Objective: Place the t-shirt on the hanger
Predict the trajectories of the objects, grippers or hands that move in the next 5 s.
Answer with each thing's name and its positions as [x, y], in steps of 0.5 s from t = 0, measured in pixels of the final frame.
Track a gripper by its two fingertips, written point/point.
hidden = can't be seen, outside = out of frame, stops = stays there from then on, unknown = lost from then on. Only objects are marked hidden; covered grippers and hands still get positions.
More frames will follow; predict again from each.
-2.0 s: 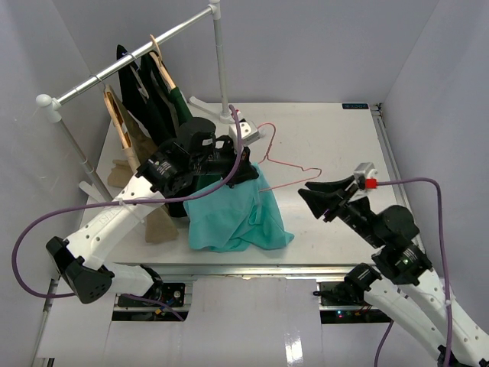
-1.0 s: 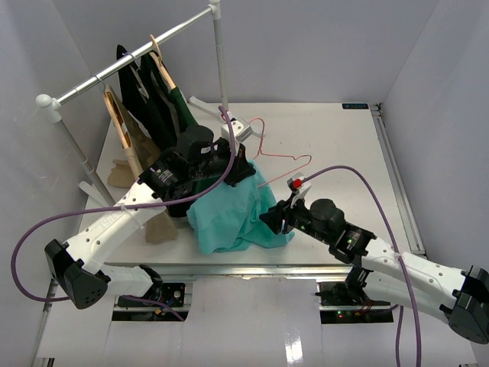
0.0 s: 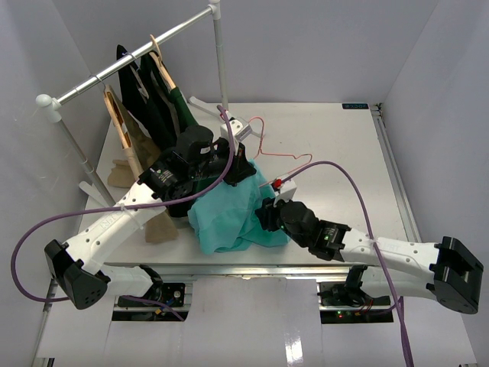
teal t-shirt: [235, 214] [235, 213] [233, 213] [233, 217] [236, 216] [253, 219] [268, 229] [273, 232] [272, 232] [270, 233] [268, 237]
pink wire hanger: [261, 159] [261, 158] [258, 162] [254, 182] [256, 183] [269, 196] [280, 207] [282, 212] [280, 211] [277, 212] [275, 215]
robot's left gripper: [255, 170]/[255, 170] [256, 169]/[256, 169] [252, 171]/[252, 171] [241, 193]/[241, 193] [241, 191]/[241, 191] [261, 197]/[261, 197] [271, 214]/[271, 214] [272, 216]/[272, 216] [271, 214]/[271, 214] [269, 216]/[269, 216] [266, 219]/[266, 219]
robot's right gripper: [256, 211]/[263, 207] [252, 208]/[259, 205] [269, 204]/[269, 204] [312, 182]/[312, 182] [315, 185]/[315, 185] [303, 174]/[303, 174] [288, 195]/[295, 186] [273, 194]/[278, 184] [277, 194]/[284, 183] [277, 200]/[283, 187] [277, 206]/[282, 191]

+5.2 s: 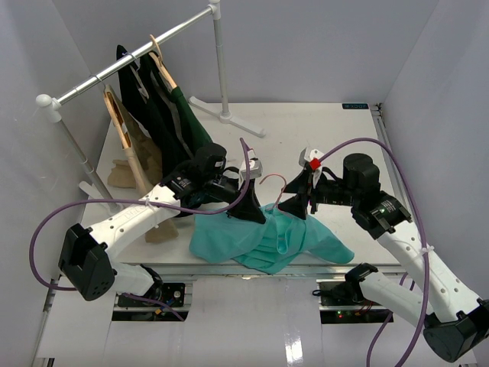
teal t-shirt: [267, 238] [267, 237] [267, 235] [267, 233] [281, 220] [290, 213] [296, 210] [297, 208] [297, 201] [296, 192] [295, 184]
pink wire hanger: [274, 216] [274, 213] [274, 209] [276, 206] [295, 190] [303, 182] [310, 181] [313, 182] [312, 169] [310, 152] [308, 135]
robot's left gripper: [265, 220]/[265, 220] [266, 216]/[266, 216] [266, 213]/[266, 213] [269, 208]/[269, 211] [246, 166]/[253, 179] [240, 191]/[248, 200] [241, 181]/[253, 192] [258, 190]/[258, 190] [249, 166]/[249, 166] [244, 144]/[244, 144] [239, 112]/[239, 112]
robot's right gripper: [276, 206]/[280, 191] [279, 199]/[285, 184] [278, 201]/[282, 186] [269, 192]/[269, 192] [286, 175]/[286, 175] [294, 164]/[294, 164] [305, 163]/[305, 163] [310, 163]/[310, 163] [312, 173]/[312, 173] [310, 188]/[310, 188] [299, 137]/[300, 137]

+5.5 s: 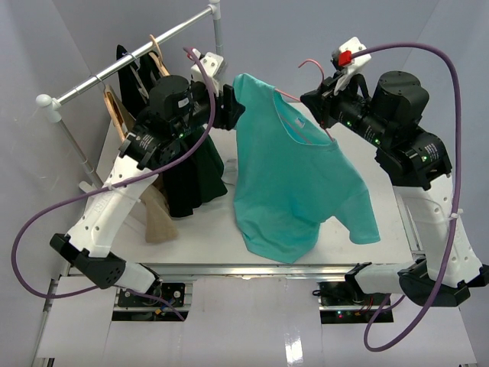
teal t-shirt: [294, 176] [294, 182] [291, 174] [294, 159] [292, 159] [290, 162] [294, 184] [292, 208] [291, 225] stops
pink wire hanger: [306, 119] [302, 129] [307, 125] [317, 115] [317, 118] [315, 125] [311, 144] [310, 168] [309, 185] stops
robot's left gripper: [227, 99]/[244, 108] [256, 139]/[266, 152] [304, 170]/[310, 187] [315, 197]/[324, 217] [324, 216]/[324, 216] [325, 231]/[325, 232] [295, 179]/[309, 200] [247, 146]/[265, 173] [252, 174]/[258, 184] [250, 181]/[252, 186] [225, 168]/[239, 185]
robot's right gripper: [303, 96]/[303, 96] [299, 107]/[300, 107] [306, 106]/[307, 106] [322, 93]/[323, 93] [317, 100]/[318, 100] [318, 100]/[318, 100] [304, 133]/[304, 133] [295, 164]/[295, 164] [298, 176]/[298, 176] [297, 172]/[297, 171] [300, 169]/[300, 169]

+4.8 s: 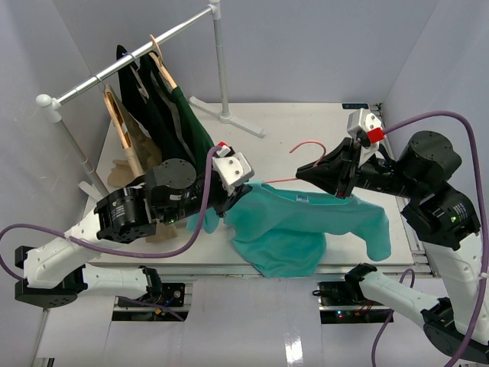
teal t-shirt: [290, 224] [288, 220] [287, 216] [284, 224] [282, 227] [279, 228] [279, 230] [276, 232] [266, 232] [253, 235] [260, 229]
pink wire hanger: [309, 183] [309, 180] [308, 177] [302, 181] [297, 184] [292, 188] [292, 193] [285, 194] [268, 193] [250, 196] [257, 177]
robot's left gripper: [247, 180]/[250, 185] [201, 165]/[221, 184] [190, 163]/[210, 183] [267, 157]/[281, 185] [287, 179]/[292, 193] [261, 167]/[272, 198] [240, 174]/[250, 203] [249, 207]/[249, 207] [225, 211]/[225, 211] [211, 214]/[211, 215] [205, 178]/[221, 212]
robot's right gripper: [297, 170]/[298, 170] [305, 165]/[305, 165] [305, 163]/[305, 163] [290, 169]/[290, 169] [286, 173]/[286, 173] [283, 178]/[283, 177] [285, 184]/[285, 184] [285, 188]/[285, 187] [287, 212]/[281, 179] [281, 202]/[281, 189] [290, 191]/[290, 191]

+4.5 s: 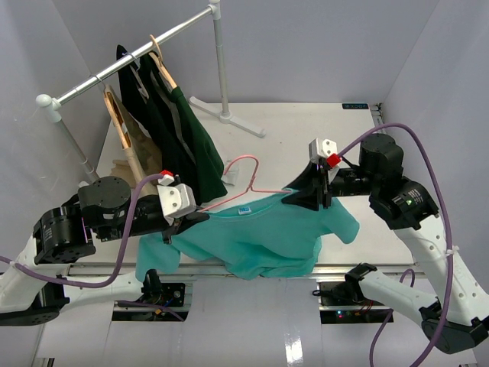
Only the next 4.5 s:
teal t-shirt: [252, 235] [262, 228] [294, 215] [305, 199] [267, 153] [239, 128] [228, 128] stops
pink wire hanger: [250, 196] [260, 175] [301, 157] [309, 131] [252, 77] [215, 52] [197, 61] [190, 66] stops
robot's left gripper: [211, 214]/[211, 215] [204, 174]/[222, 207] [154, 135]/[185, 152] [214, 156]/[243, 174] [236, 205]/[255, 225] [242, 211]/[259, 232] [239, 212]/[256, 232] [239, 211]/[256, 232] [234, 208]/[253, 227] [227, 202]/[246, 221]
robot's right gripper: [281, 200]/[281, 192] [292, 190]/[292, 190] [336, 192]/[336, 192] [335, 167]/[335, 167] [278, 103]/[278, 103] [239, 85]/[239, 85] [216, 89]/[217, 89] [205, 97]/[221, 87] [263, 163]/[287, 154] [293, 199]/[316, 190]

